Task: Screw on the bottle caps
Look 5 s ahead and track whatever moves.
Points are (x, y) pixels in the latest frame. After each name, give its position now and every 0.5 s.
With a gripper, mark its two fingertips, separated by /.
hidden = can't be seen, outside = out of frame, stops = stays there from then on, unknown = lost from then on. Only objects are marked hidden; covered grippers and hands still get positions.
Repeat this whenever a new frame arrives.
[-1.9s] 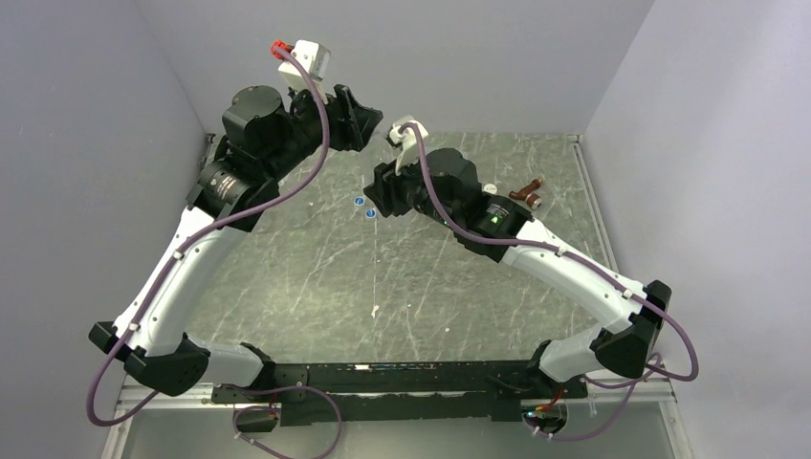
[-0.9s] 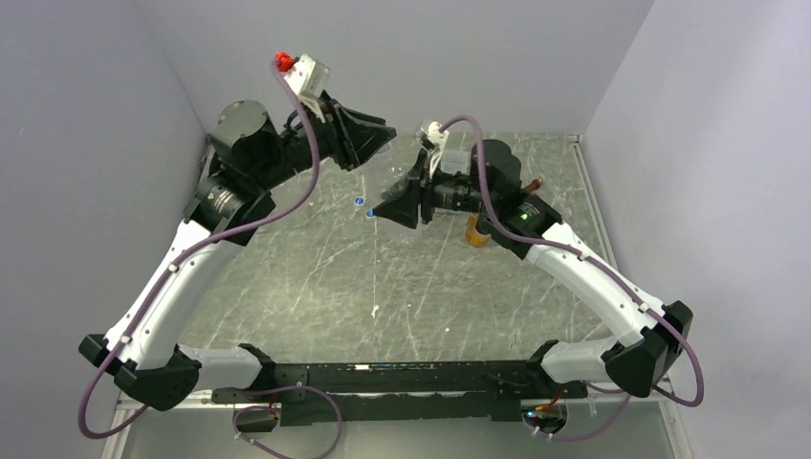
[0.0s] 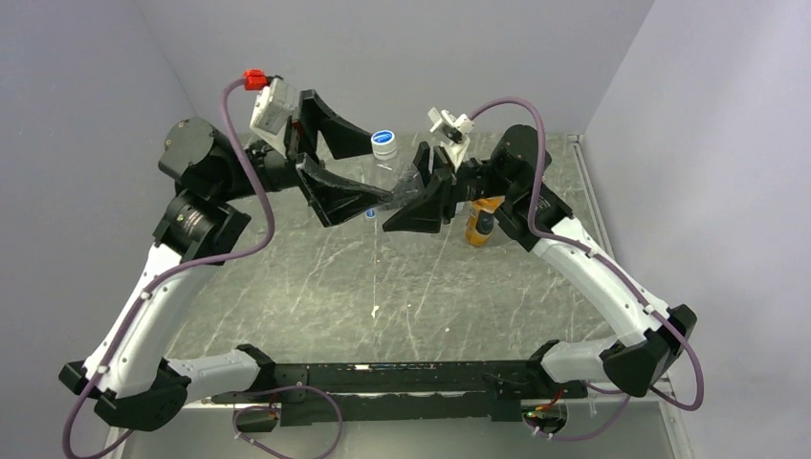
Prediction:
clear plastic bottle A: (399, 188) (391, 177) (387, 169) (385, 167) (385, 169) (391, 181) (396, 190) (391, 173) (386, 168) (385, 167) (392, 180)
blue and white cap A: (383, 138) hidden hidden hidden hidden hidden (377, 146) (376, 121) hidden hidden hidden
robot's left gripper: (387, 144)/(391, 191) (333, 94)/(366, 119) (346, 100)/(374, 108) (351, 103)/(375, 110) (364, 108)/(375, 112) (387, 131)/(392, 142) (386, 145)/(391, 190) (333, 91)/(367, 112) (348, 101)/(376, 109) (354, 107)/(375, 112) (371, 116)/(379, 120)
robot's right gripper: (382, 225)/(376, 207) (374, 196)/(384, 183) (366, 187)/(381, 176) (364, 186)/(378, 175) (363, 187)/(378, 176) (373, 220)/(370, 205) (380, 228)/(374, 212) (371, 196)/(382, 183) (366, 184)/(381, 174) (364, 182)/(379, 172) (370, 191)/(380, 179)

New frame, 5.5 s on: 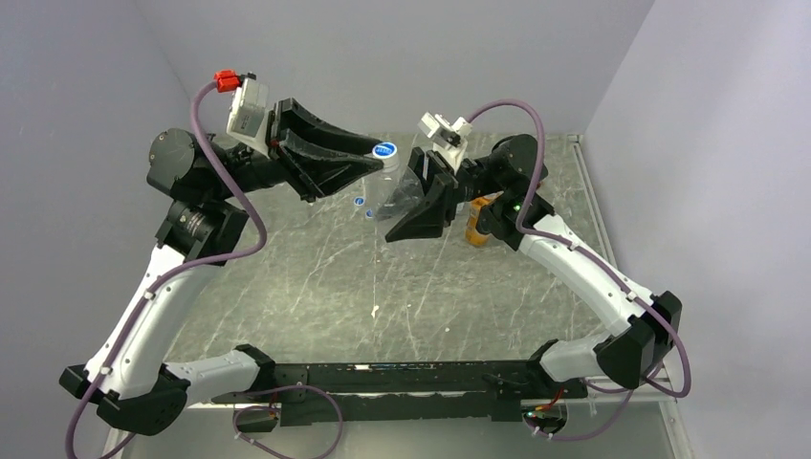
clear plastic bottle A: (400, 197) (401, 183) (392, 171) (387, 169) (385, 170) (385, 170) (387, 169) (388, 183) (390, 198) (392, 194) (390, 175)
blue and white cap A: (385, 152) (387, 128) (376, 116) hidden hidden hidden hidden hidden hidden (368, 149) (370, 123)
robot's left gripper: (382, 149)/(383, 162) (366, 136)/(381, 178) (343, 102)/(373, 120) (352, 104)/(379, 115) (358, 106)/(382, 116) (361, 105)/(379, 112) (368, 107)/(378, 110) (385, 121)/(390, 131) (392, 149)/(390, 164) (383, 140)/(385, 189) (342, 95)/(374, 115)
robot's right gripper: (385, 234)/(375, 217) (380, 209)/(380, 193) (369, 187)/(383, 175) (366, 182)/(382, 171) (364, 183)/(380, 171) (365, 186)/(381, 174) (365, 185)/(380, 173) (367, 216)/(368, 201) (378, 245)/(366, 229) (373, 229)/(367, 212) (363, 197)/(375, 182)

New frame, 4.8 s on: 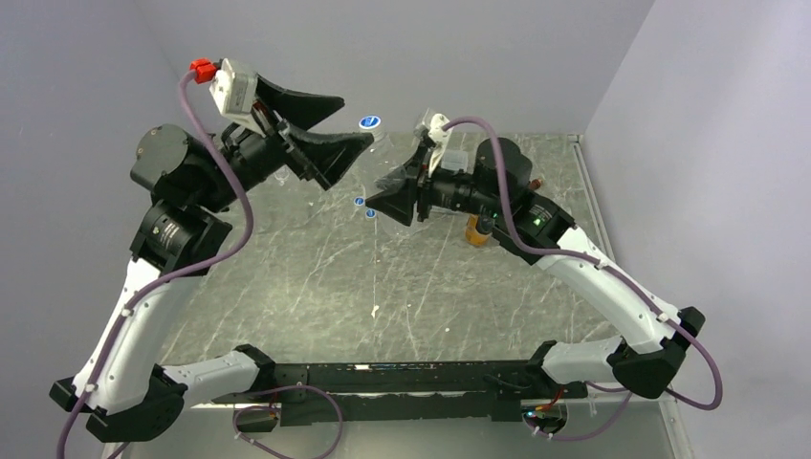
blue and white cap A: (370, 123) hidden hidden hidden hidden (367, 146) hidden hidden hidden hidden hidden
robot's left gripper: (343, 100)/(371, 133) (344, 101)/(375, 112) (351, 106)/(377, 113) (362, 112)/(372, 114) (382, 130)/(387, 139) (394, 149)/(390, 188) (352, 103)/(381, 128) (347, 100)/(377, 108) (352, 106)/(372, 110) (360, 109)/(367, 110) (369, 123)/(375, 130)
robot's right gripper: (366, 201)/(374, 185) (363, 192)/(378, 180) (363, 185)/(378, 173) (360, 187)/(375, 174) (366, 218)/(364, 202) (375, 236)/(366, 220) (370, 196)/(379, 183) (362, 188)/(376, 176) (362, 184)/(377, 173) (360, 187)/(374, 175) (365, 210)/(369, 195)

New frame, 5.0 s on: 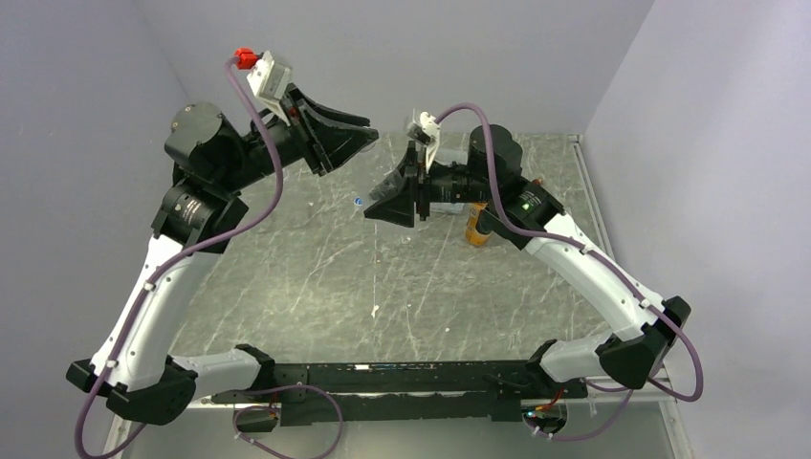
clear plastic bottle A: (390, 184) (385, 194) (387, 202) (386, 190) (381, 180) (392, 181) (440, 205) (447, 213) stops
blue and white cap A: hidden (366, 144) (366, 155) (363, 142) (363, 133) (364, 127) hidden hidden hidden hidden (452, 188)
robot's left gripper: (369, 123)/(375, 130) (374, 141)/(375, 153) (373, 152)/(373, 165) (376, 145)/(380, 161) (373, 132)/(379, 141) (385, 141)/(394, 146) (438, 175)/(447, 180) (443, 180)/(452, 186) (447, 184)/(455, 189) (442, 183)/(460, 194) (437, 182)/(463, 198)
robot's right gripper: (365, 211)/(369, 195) (372, 232)/(363, 215) (374, 239)/(365, 222) (368, 222)/(366, 206) (369, 209)/(382, 177) (443, 173)/(482, 161) (482, 156)/(525, 155) (488, 155)/(530, 155) (484, 160)/(527, 159) stops

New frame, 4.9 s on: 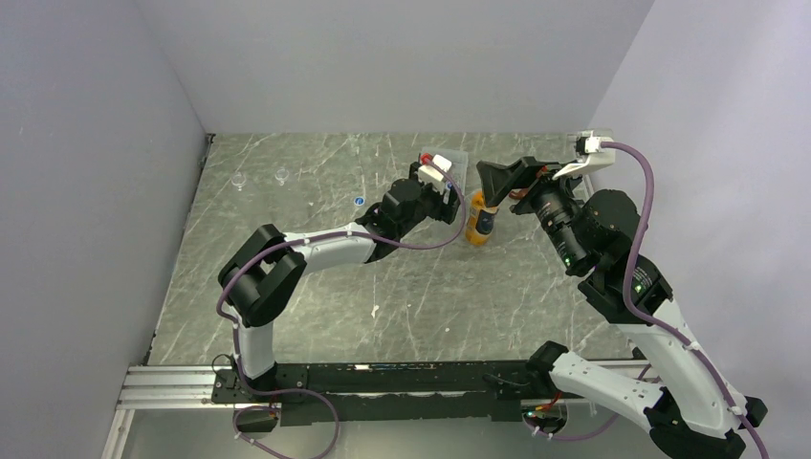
clear plastic bottle B: (290, 203) (290, 203) (290, 203) (290, 203) hidden (290, 203) (295, 200) (301, 197) (323, 201) (350, 207) (377, 213)
robot's left gripper: (438, 182)/(462, 198) (436, 180)/(465, 199) (436, 171)/(466, 191) (384, 126)/(421, 135) (281, 140)/(310, 137) (270, 166)/(290, 162) (271, 175)/(288, 171) (291, 172)/(296, 171) (328, 166)/(333, 167) (344, 173)/(348, 174) (356, 174)/(360, 176)
robot's right gripper: (481, 162)/(523, 160) (480, 162)/(522, 160) (479, 163)/(521, 160) (466, 163)/(509, 160) (413, 182)/(452, 172) (407, 190)/(444, 178) (406, 193)/(442, 182) (402, 196)/(437, 181) (377, 219)/(403, 191) (359, 238)/(382, 207) (358, 222)/(380, 199)

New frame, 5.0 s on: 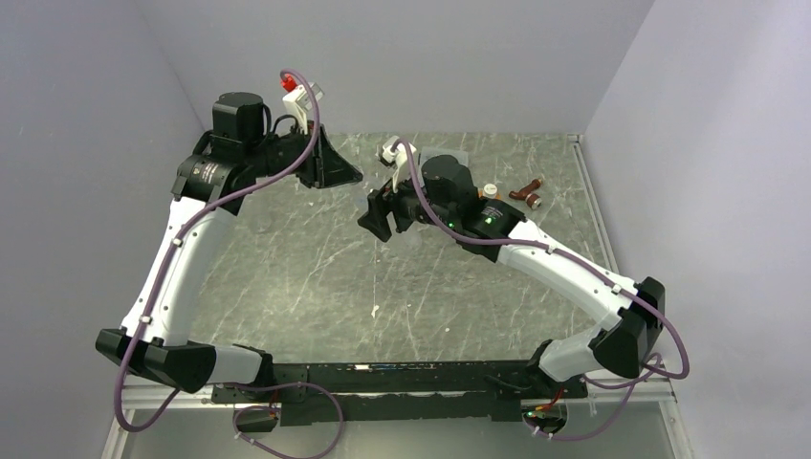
clear plastic bottle B: (379, 213) (391, 202) (408, 197) (423, 195) (425, 196) (427, 197) (428, 198) (427, 224) (420, 231) (414, 235) (411, 238)
blue and white cap B: hidden (370, 213) (370, 213) (370, 213) hidden hidden hidden (355, 136) (362, 160) (371, 184) (378, 202)
robot's left gripper: (357, 173)/(360, 175) (344, 155)/(368, 162) (321, 153)/(349, 150) (362, 206)/(381, 207) (364, 212)/(378, 213) (365, 215)/(378, 216) (365, 215)/(374, 217) (346, 139)/(354, 140) (363, 163)/(365, 168) (372, 186)/(371, 192) (377, 202)/(378, 210)
robot's right gripper: (359, 221)/(379, 200) (373, 214)/(391, 197) (400, 206)/(421, 191) (410, 208)/(431, 193) (415, 210)/(436, 195) (416, 211)/(437, 196) (415, 211)/(437, 196) (406, 231)/(421, 211) (397, 251)/(406, 228) (388, 255)/(397, 232) (391, 263)/(400, 240)

